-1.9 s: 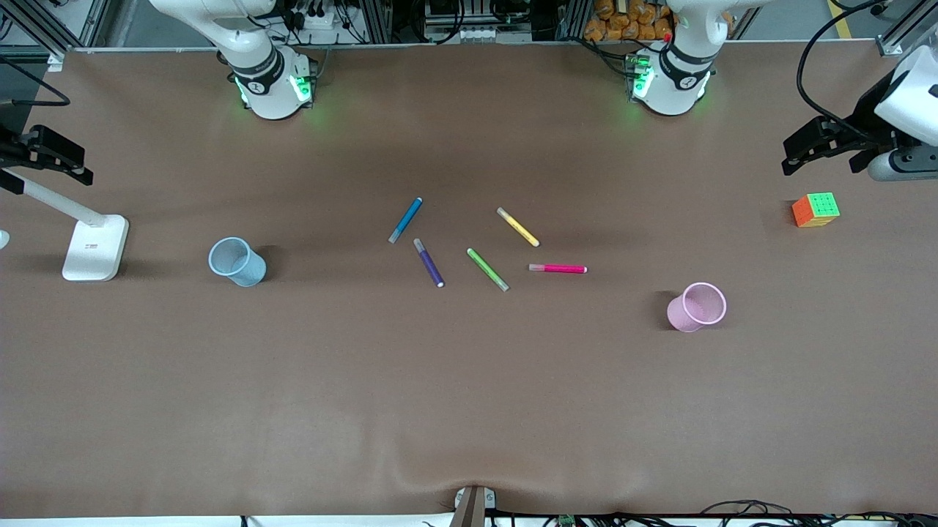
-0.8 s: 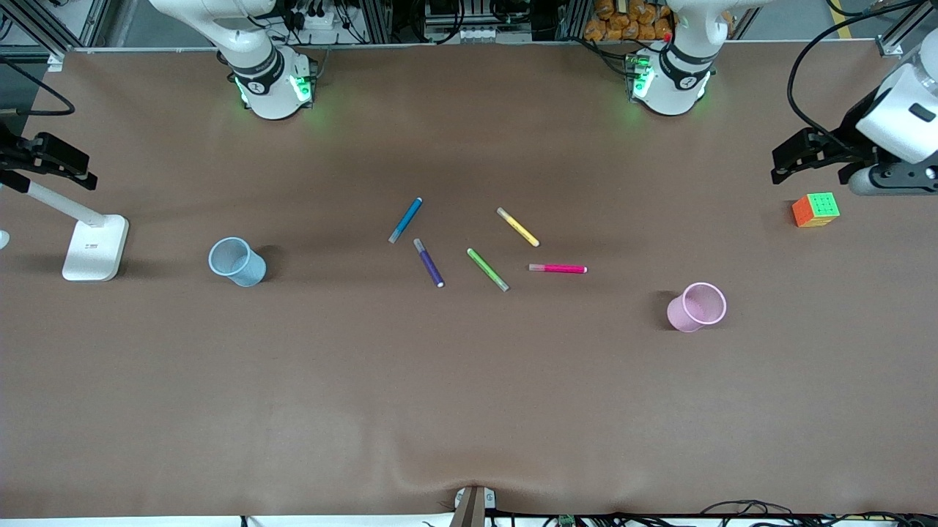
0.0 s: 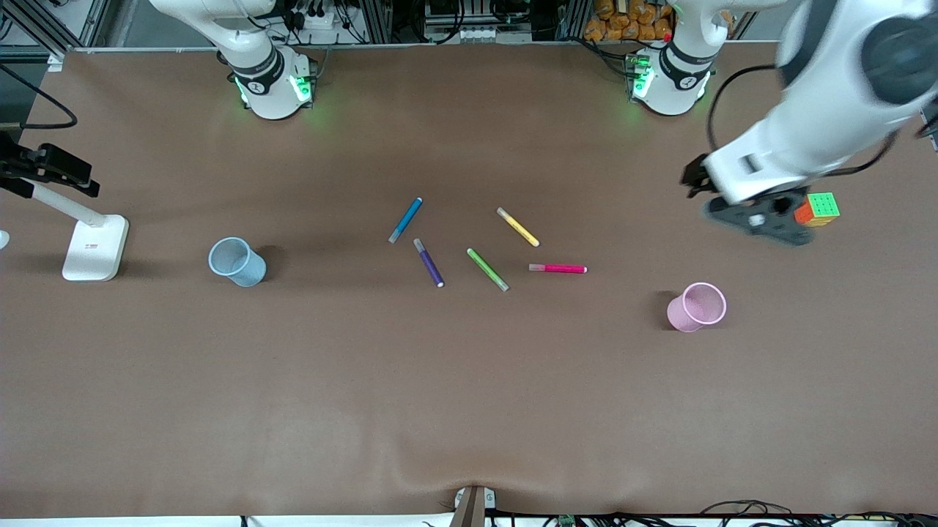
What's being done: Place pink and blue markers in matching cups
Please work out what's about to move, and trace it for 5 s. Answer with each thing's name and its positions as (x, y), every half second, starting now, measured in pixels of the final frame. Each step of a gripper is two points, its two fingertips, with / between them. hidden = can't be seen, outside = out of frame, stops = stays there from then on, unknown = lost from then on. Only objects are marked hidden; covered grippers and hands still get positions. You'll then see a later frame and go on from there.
robot's left gripper: (694, 196)/(751, 213) (606, 223)/(652, 243) (573, 242)/(606, 266) (553, 252)/(577, 279) (545, 250)/(558, 282) (543, 252)/(549, 284) (541, 253)/(543, 280) stops
robot's right gripper: (34, 192)/(95, 191) (57, 223)/(114, 222) (85, 247)/(138, 247) (112, 240)/(162, 245) (174, 241)/(220, 250) (266, 230)/(306, 249) (292, 228)/(328, 248) (331, 230)/(362, 252) (367, 226)/(392, 244) (384, 231)/(400, 243) (389, 234)/(396, 239)

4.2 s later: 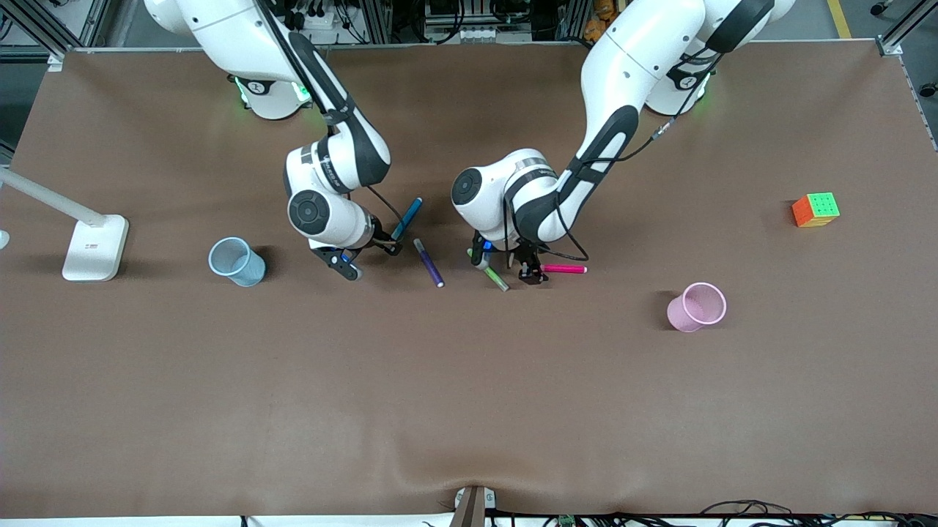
blue marker: (406, 220) (402, 217) (398, 214) (391, 211) (298, 222) (232, 236) (213, 252) (215, 259) (221, 262) (226, 263) (230, 263)
pink marker: (558, 268) (558, 268) (558, 268) (558, 268) (558, 268) (561, 267) (586, 266) (643, 263) (689, 256) hidden hidden
robot's left gripper: (544, 252)/(542, 278) (544, 253)/(542, 277) (544, 253)/(543, 277) (543, 255)/(542, 275) (542, 262)/(541, 269) (545, 265)/(545, 271) (556, 265)/(557, 272) (620, 263)/(623, 270) (678, 263)/(684, 271) (728, 279)/(735, 287) (730, 291)/(737, 299)
robot's right gripper: (376, 230)/(397, 245) (384, 232)/(399, 242) (392, 234)/(396, 237) (372, 228)/(377, 232) (284, 240)/(290, 242) (201, 267)/(208, 268) (196, 286)/(204, 286) (197, 291)/(205, 291) (206, 286)/(214, 286) (216, 284)/(223, 284) (207, 283)/(215, 283)

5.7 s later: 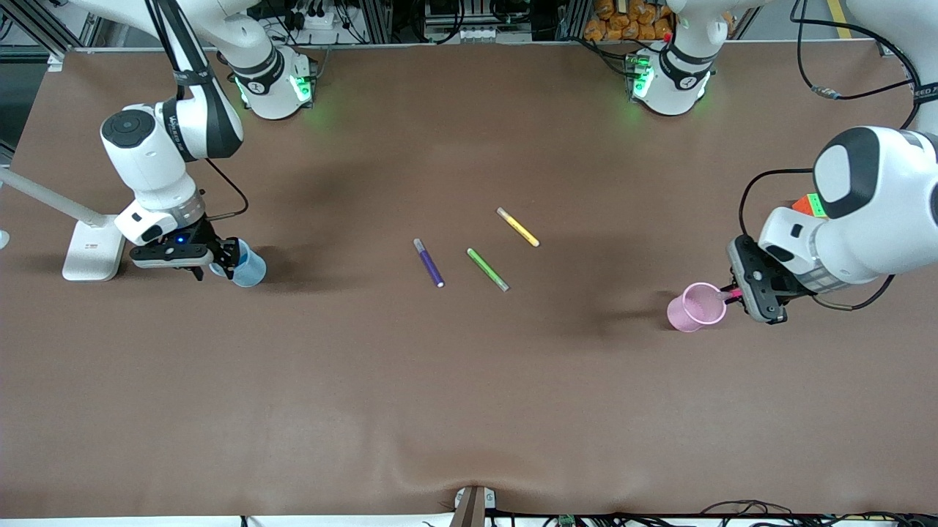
pink marker: (744, 291) (735, 295) (725, 299) (715, 303) (709, 303) (703, 303) (698, 304) stops
robot's left gripper: (723, 293)/(726, 302) (713, 294)/(715, 303) (715, 304)/(717, 313) (702, 301)/(704, 309) (696, 295)/(697, 303) (696, 294)/(697, 302) (697, 282)/(704, 317) (704, 275)/(717, 319) (711, 265)/(728, 308) (708, 247)/(734, 287) (719, 229)/(757, 260)
robot's right gripper: (201, 279)/(228, 278) (159, 281)/(207, 282) (141, 269)/(188, 276) (143, 272)/(190, 282) (90, 266)/(143, 266) (78, 262)/(132, 259) (60, 257)/(116, 253) (43, 217)/(109, 208) (41, 194)/(104, 187) (44, 190)/(107, 183) (44, 182)/(107, 175)

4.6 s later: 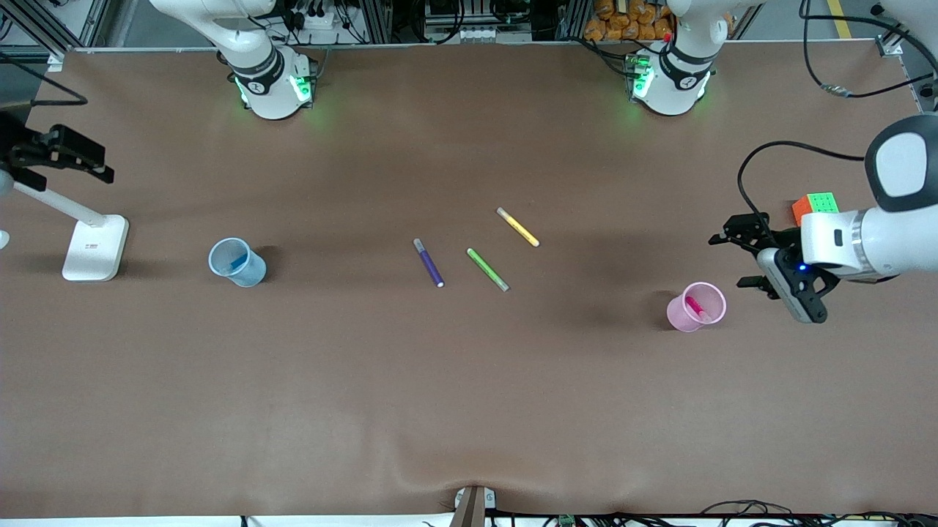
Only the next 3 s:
robot's left gripper: (711, 245)/(738, 283) (728, 227)/(770, 254) (763, 224)/(818, 233) (824, 228)/(895, 234) (816, 222)/(882, 220) (805, 173)/(866, 161) (796, 152)/(856, 140)

